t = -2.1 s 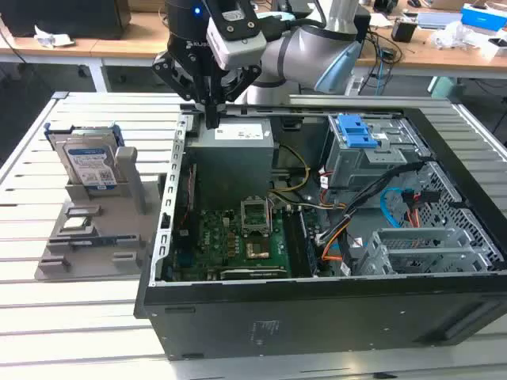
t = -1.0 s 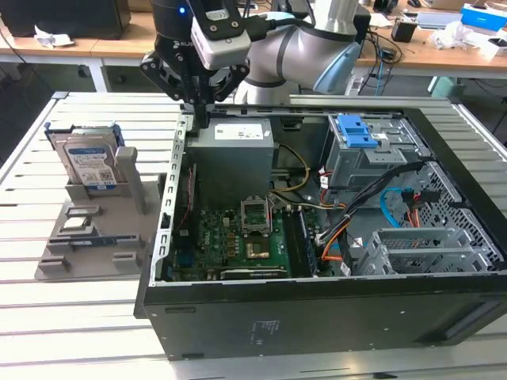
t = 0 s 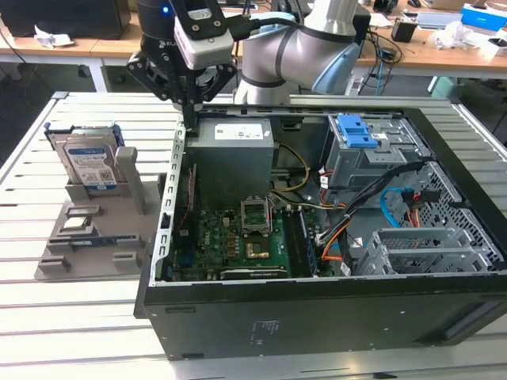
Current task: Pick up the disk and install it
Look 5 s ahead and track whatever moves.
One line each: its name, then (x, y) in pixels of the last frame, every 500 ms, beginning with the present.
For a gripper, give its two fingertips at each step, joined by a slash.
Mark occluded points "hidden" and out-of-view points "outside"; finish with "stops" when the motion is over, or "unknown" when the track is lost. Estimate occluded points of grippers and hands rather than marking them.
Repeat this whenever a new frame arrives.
black robot gripper: (188, 127)/(193, 127) (183, 127)/(189, 127) (177, 127)/(184, 127) (172, 127)/(178, 127) (167, 127)/(173, 127) (161, 127)/(168, 127) (156, 127)/(162, 127) (151, 127)/(158, 127) (147, 127)/(153, 127) (141, 127)/(147, 127) (134, 127)/(141, 127)

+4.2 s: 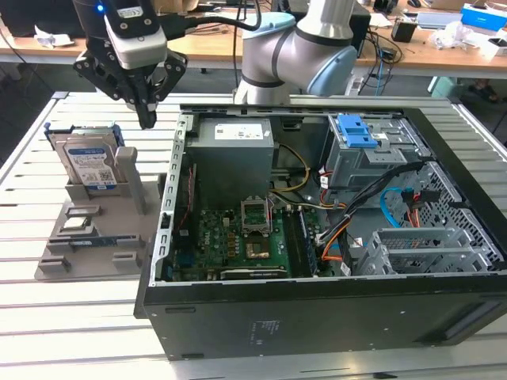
black robot gripper: (145, 127)/(151, 127) (138, 127)/(145, 127) (132, 127)/(138, 127) (125, 127)/(131, 127) (121, 127)/(127, 127) (117, 127)/(124, 127) (115, 127)/(121, 127) (110, 127)/(116, 127) (106, 127)/(112, 127) (102, 127)/(108, 127) (98, 127)/(105, 127)

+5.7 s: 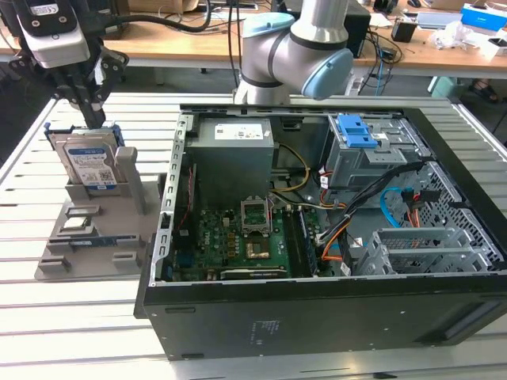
black robot gripper: (92, 127)/(98, 127) (87, 127)/(94, 127) (83, 127)/(89, 127) (79, 127)/(85, 127) (74, 127)/(81, 127) (70, 127)/(76, 127) (65, 127)/(71, 127) (59, 127)/(65, 126) (53, 125)/(59, 125) (47, 123)/(53, 122) (39, 121)/(46, 120)

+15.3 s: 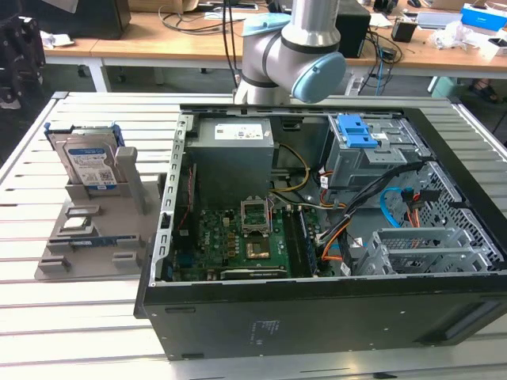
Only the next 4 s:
black robot gripper: (30, 125)/(42, 107) (37, 127)/(49, 108) (43, 128)/(55, 110) (50, 130)/(62, 111) (57, 132)/(68, 113) (62, 135)/(73, 118) (66, 140)/(76, 126) (69, 146)/(79, 133) (72, 150)/(79, 137)

